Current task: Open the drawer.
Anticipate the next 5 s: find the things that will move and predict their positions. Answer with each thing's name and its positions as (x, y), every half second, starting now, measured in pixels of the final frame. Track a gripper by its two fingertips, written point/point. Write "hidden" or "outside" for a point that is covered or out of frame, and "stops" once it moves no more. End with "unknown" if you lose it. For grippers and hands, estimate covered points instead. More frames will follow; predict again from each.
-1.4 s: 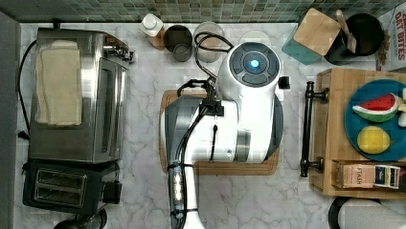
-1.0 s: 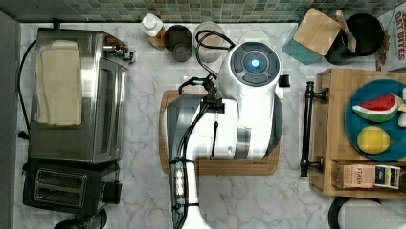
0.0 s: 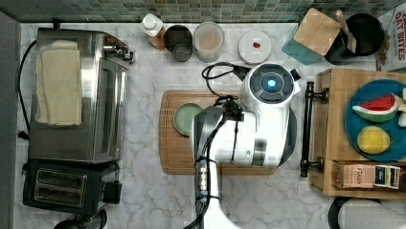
wooden drawer with black handle: (351, 131) (351, 131) (351, 131) (351, 131) (351, 131) (351, 131) (351, 131) (351, 131) (350, 131) (341, 130) (322, 129)
gripper: (266, 113)/(236, 106) (286, 117)/(256, 112) (323, 121)/(293, 114) (339, 132)/(309, 123) (336, 126)/(306, 118) (329, 127)/(300, 120) (320, 131)/(293, 124) (316, 127)/(290, 121) (311, 129)/(285, 124) (301, 128)/(276, 119) (280, 125)/(256, 116)

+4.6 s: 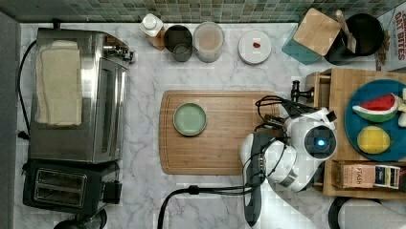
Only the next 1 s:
wooden drawer with black handle: (339, 130) (318, 129) (294, 127)
gripper: (297, 127)/(273, 119) (275, 124)/(251, 116) (247, 120)/(222, 114)

